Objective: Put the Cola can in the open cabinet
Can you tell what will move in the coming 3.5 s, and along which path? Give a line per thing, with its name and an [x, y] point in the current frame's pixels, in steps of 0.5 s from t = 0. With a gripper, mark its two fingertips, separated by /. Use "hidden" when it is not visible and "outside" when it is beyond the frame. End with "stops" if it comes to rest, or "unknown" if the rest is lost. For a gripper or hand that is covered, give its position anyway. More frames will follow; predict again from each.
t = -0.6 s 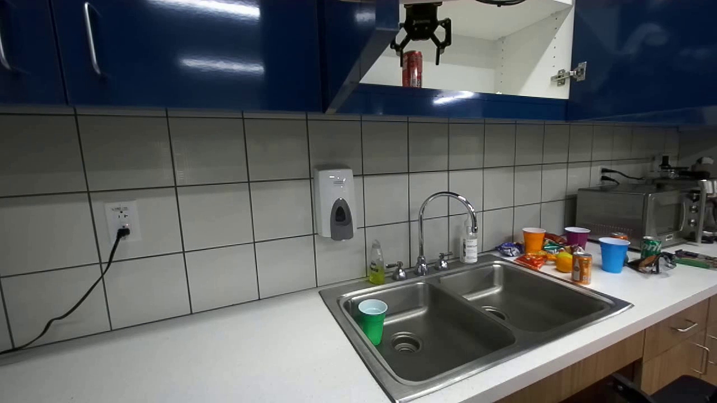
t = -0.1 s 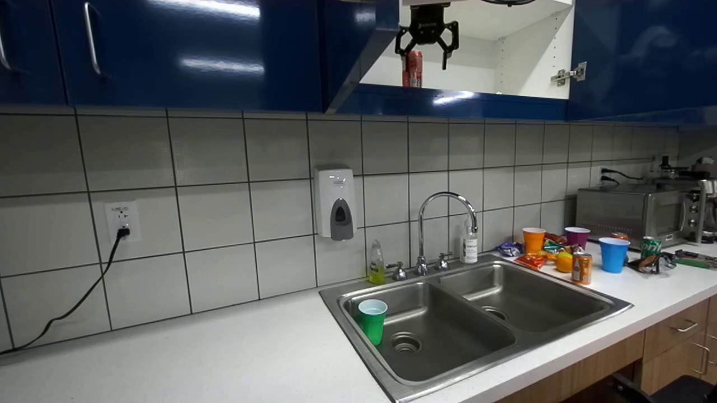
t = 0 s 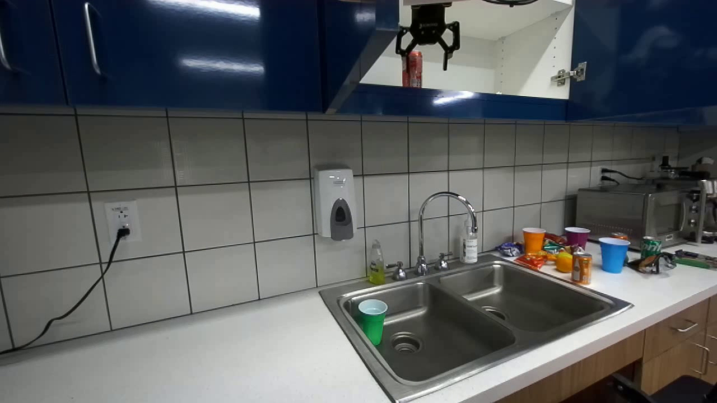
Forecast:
gripper: [444, 69]/[410, 72] [453, 76]/[417, 78] [464, 92]/[425, 94] [472, 113]/[432, 117] [483, 135]/[443, 140] [493, 151]/[453, 158] [503, 157]/[462, 164] [503, 157]/[462, 164]

